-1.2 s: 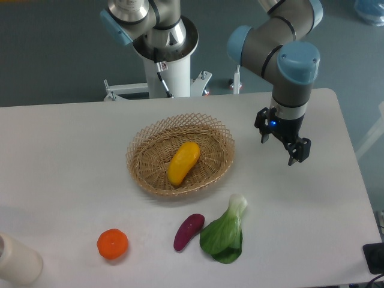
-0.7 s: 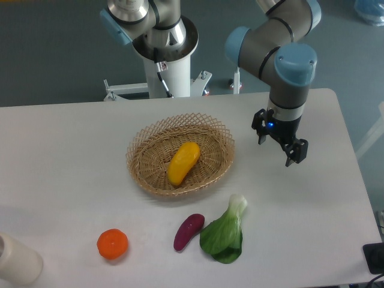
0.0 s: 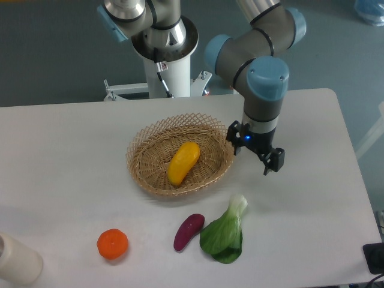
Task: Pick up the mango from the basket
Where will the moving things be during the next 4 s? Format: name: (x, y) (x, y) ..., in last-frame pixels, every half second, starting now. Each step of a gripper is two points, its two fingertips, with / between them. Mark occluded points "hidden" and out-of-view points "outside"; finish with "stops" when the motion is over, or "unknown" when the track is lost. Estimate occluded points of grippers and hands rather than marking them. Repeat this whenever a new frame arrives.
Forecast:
yellow mango: (183, 163) (183, 163) (183, 163) (183, 163) (183, 163) (184, 164) (187, 165) (205, 168) (218, 170)
gripper: (266, 172)/(238, 154) (238, 178)/(211, 160) (203, 169)/(178, 150) (197, 168)/(172, 149) (192, 166)/(168, 148) (190, 167)/(172, 154) (191, 167)/(181, 159) (209, 173)/(196, 165) (232, 173)/(219, 164)

